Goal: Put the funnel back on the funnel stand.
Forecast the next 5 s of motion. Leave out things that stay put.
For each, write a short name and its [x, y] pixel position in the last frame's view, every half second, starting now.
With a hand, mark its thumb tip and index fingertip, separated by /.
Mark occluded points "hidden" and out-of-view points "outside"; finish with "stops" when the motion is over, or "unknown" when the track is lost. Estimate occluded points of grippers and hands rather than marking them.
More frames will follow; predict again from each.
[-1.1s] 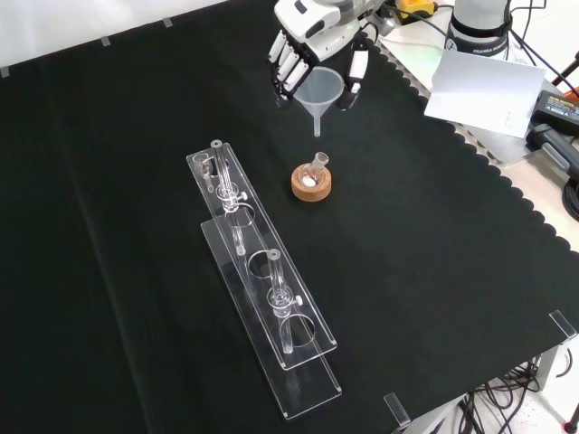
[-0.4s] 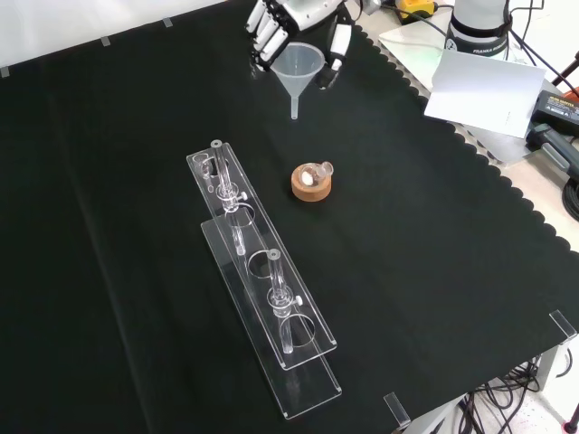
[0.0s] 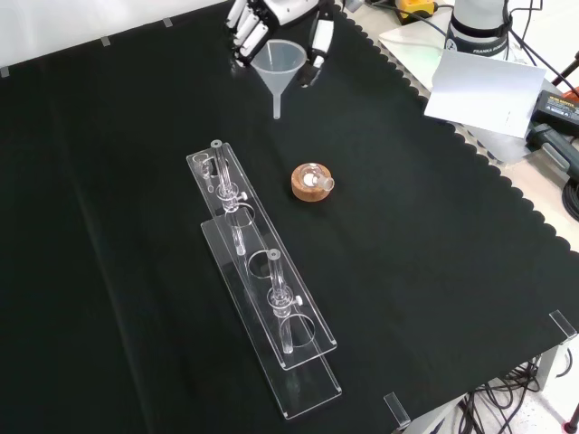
translucent plastic funnel: [278, 69] [250, 79] [233, 83] [214, 107] [209, 121] [210, 134] [211, 140] [212, 151] stops
white five-fingered robot hand: [305, 83]/[238, 70] [278, 95]/[209, 82] [262, 99]/[191, 87] [244, 120]/[174, 111] [239, 134]/[169, 126] [241, 145]/[174, 142] [240, 150]/[175, 151] [251, 148]/[177, 155] [259, 132]/[178, 135] [271, 100]/[187, 94] [280, 78]/[195, 67]

